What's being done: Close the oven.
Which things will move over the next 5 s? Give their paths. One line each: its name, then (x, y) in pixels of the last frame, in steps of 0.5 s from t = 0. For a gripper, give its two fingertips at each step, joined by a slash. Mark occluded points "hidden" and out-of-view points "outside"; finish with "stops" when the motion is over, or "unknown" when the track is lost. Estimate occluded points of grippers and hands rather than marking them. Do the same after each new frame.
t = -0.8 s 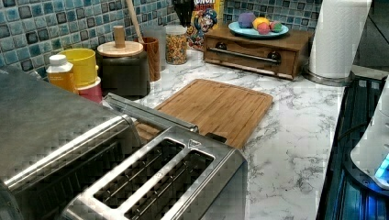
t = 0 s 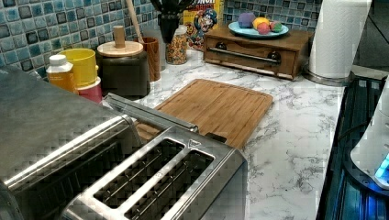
glass oven door with metal handle: (129, 134) (129, 134) (129, 134) (129, 134) (129, 134) (129, 134) (128, 134) (128, 134) (128, 133) (123, 126) (114, 120)
black robot gripper: (166, 43)/(170, 44) (161, 57)/(165, 59) (156, 71)/(161, 73) (153, 86)/(157, 88) (154, 105)/(159, 107) (152, 119)/(157, 121) (153, 124)/(158, 126) (155, 126)/(160, 128) (153, 125)/(158, 126) (139, 109)/(145, 111) (124, 100)/(130, 102)

